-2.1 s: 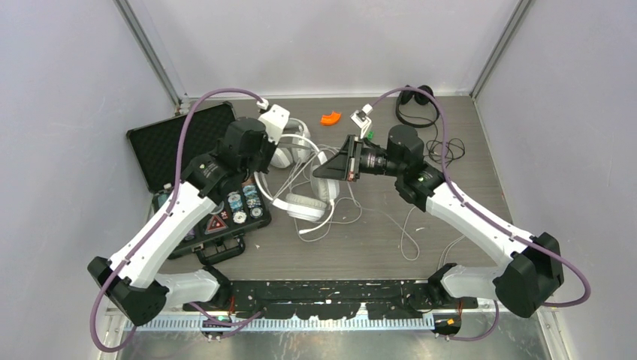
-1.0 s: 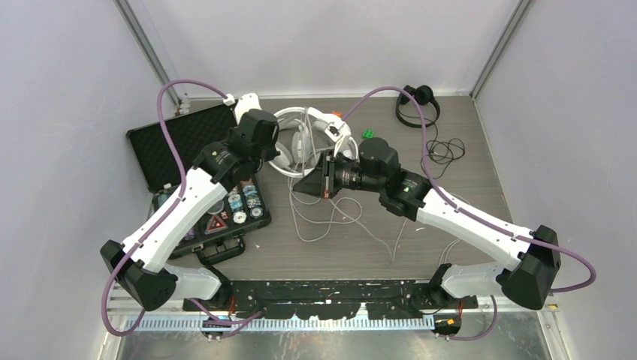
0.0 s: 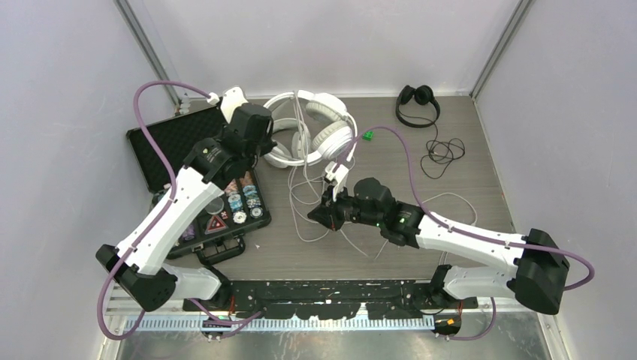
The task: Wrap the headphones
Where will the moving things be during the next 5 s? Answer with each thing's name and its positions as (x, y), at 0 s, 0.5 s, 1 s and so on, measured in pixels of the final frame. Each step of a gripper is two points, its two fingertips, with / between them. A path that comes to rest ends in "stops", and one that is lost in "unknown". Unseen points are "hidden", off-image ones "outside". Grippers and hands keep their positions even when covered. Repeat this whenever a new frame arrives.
white headset with microphone: (310, 128) (306, 125) (304, 120) (309, 145) (314, 170) (316, 194) (298, 213) (292, 210) (294, 203) (296, 196) (303, 183)
robot's left gripper: (263, 137)/(265, 136) (259, 137)/(261, 136) (259, 132)/(261, 131) (265, 135)/(266, 134) (292, 150)/(294, 150) (297, 167)/(298, 168) (290, 170)/(291, 172) (283, 164)/(284, 166) (271, 156)/(273, 158) (269, 159)/(270, 160) (272, 154)/(274, 155)
robot's right gripper: (309, 215)/(310, 213) (317, 226)/(317, 225) (327, 228)/(327, 228) (332, 221)/(332, 221) (340, 201)/(340, 201) (340, 189)/(340, 189) (339, 194)/(339, 194) (341, 198)/(341, 198) (338, 198)/(338, 198) (331, 193)/(331, 193) (322, 181)/(322, 181)

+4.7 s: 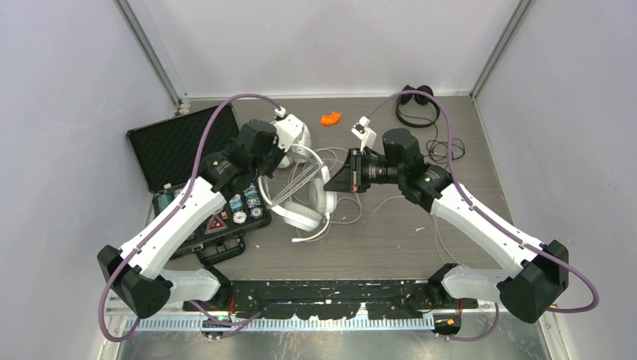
white headset with microphone: (297, 193) (309, 173) (320, 153) (329, 137) (327, 129) (323, 123) (320, 118) (316, 112) (304, 107) (308, 129) (315, 159)
robot's left gripper: (270, 155)/(272, 157) (273, 153)/(275, 153) (283, 151)/(285, 150) (285, 143)/(287, 142) (280, 138)/(282, 137) (276, 135)/(278, 134) (273, 129)/(275, 128) (268, 122)/(270, 121) (265, 126)/(267, 125) (283, 132)/(284, 132) (287, 142)/(289, 142)
robot's right gripper: (325, 187)/(325, 187) (315, 185)/(315, 185) (300, 191)/(301, 191) (306, 198)/(307, 197) (314, 210)/(315, 209) (314, 222)/(316, 220) (323, 229)/(324, 229) (330, 226)/(330, 226) (338, 209)/(338, 209) (339, 194)/(339, 194) (352, 188)/(352, 188)

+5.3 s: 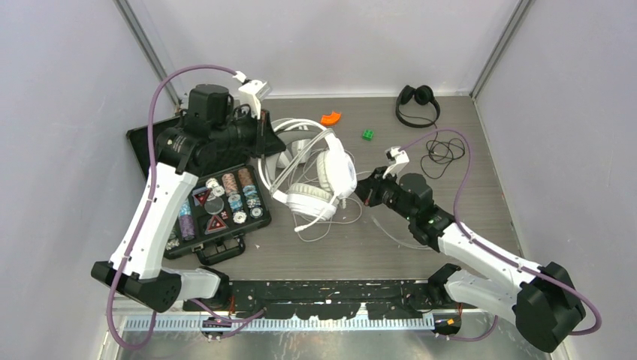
white headset with microphone: (308, 173) (298, 185) (289, 197) (289, 205) (294, 203) (308, 186) (315, 165) (318, 150) (319, 144) (324, 139) (331, 133)
robot's left gripper: (283, 145)/(284, 146) (275, 159)/(277, 160) (269, 157)/(271, 159) (273, 163)/(274, 165) (273, 159)/(274, 161) (278, 151)/(280, 152) (278, 149)/(280, 149) (276, 148)/(278, 147) (277, 144)/(280, 144) (280, 141)/(282, 141) (287, 139)/(289, 138)
robot's right gripper: (351, 184)/(351, 184) (349, 177)/(349, 177) (342, 187)/(342, 187) (339, 181)/(339, 181) (333, 176)/(333, 176) (314, 173)/(314, 173) (301, 179)/(301, 179) (300, 182)/(301, 182) (303, 179)/(306, 178) (305, 176)/(312, 175) (311, 171)/(320, 170)

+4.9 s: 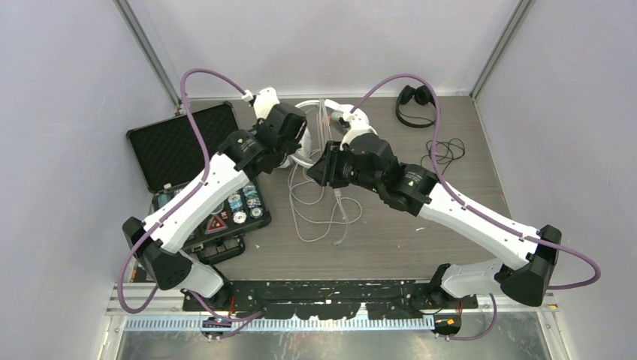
white headset with microphone: (330, 134) (335, 126) (338, 119) (337, 123) (335, 128) (329, 129) (324, 119) (320, 115) (316, 111) (317, 110) (326, 128)
robot's left gripper: (285, 139)/(287, 139) (294, 128)/(296, 128) (298, 124)/(300, 124) (300, 123)/(301, 122) (300, 133)/(302, 133) (293, 132)/(295, 131) (280, 122)/(282, 121) (273, 115)/(275, 114) (275, 118)/(277, 117) (277, 118)/(279, 117) (287, 133)/(288, 132)
robot's right gripper: (309, 172)/(318, 171) (315, 164)/(327, 162) (317, 161)/(331, 157) (316, 159)/(333, 155) (324, 153)/(336, 151) (326, 155)/(340, 154) (330, 189)/(339, 189) (340, 190)/(348, 203) (347, 178)/(351, 196) (334, 180)/(336, 196) (344, 170)/(344, 170)

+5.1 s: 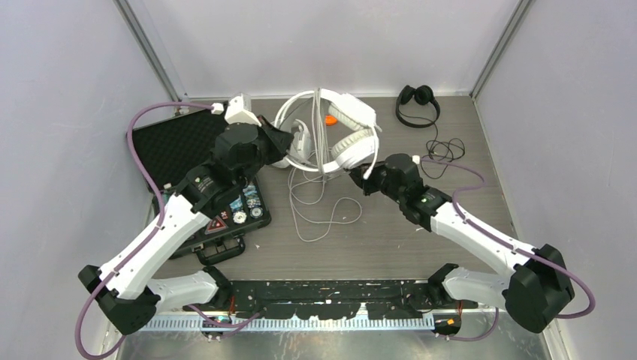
white headset with microphone: (326, 130) (343, 162) (354, 180) (360, 183) (370, 184) (381, 191) (385, 194) (386, 197) stops
robot's left gripper: (289, 136)/(291, 135) (308, 155)/(310, 154) (330, 162)/(331, 163) (346, 165)/(347, 166) (361, 173)/(362, 174) (375, 178)/(375, 179) (376, 179)/(377, 180) (377, 179)/(381, 182) (378, 176)/(390, 182) (361, 156)/(378, 161) (330, 172)/(350, 178)
robot's right gripper: (346, 166)/(346, 167) (359, 155)/(359, 155) (371, 167)/(371, 167) (387, 173)/(387, 173) (402, 183)/(402, 183) (411, 186)/(411, 187) (410, 185)/(413, 187) (422, 188)/(425, 190) (429, 176)/(436, 185) (420, 165)/(428, 175) (385, 164)/(392, 168)

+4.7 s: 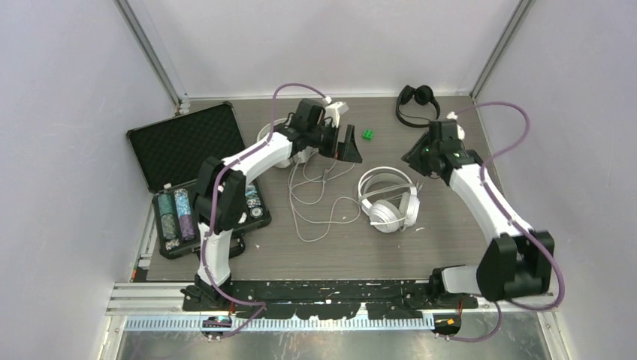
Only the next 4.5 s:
grey-white headphones: (285, 142) (285, 142) (285, 142) (285, 142) (285, 142) (285, 142) (285, 142) (300, 165) (311, 177) (313, 178)
robot's left gripper: (344, 157)/(362, 161) (319, 172)/(340, 182) (293, 189)/(316, 202) (277, 178)/(303, 192) (268, 141)/(295, 148) (272, 138)/(294, 137) (289, 142)/(309, 142) (315, 164)/(324, 163) (318, 173)/(340, 171) (289, 139)/(308, 148)
robot's right gripper: (403, 159)/(410, 165) (392, 176)/(399, 178) (416, 187)/(422, 190) (414, 169)/(432, 178) (408, 156)/(431, 168) (407, 160)/(429, 173) (403, 161)/(425, 174) (397, 164)/(418, 176) (395, 165)/(416, 178) (397, 170)/(417, 182)

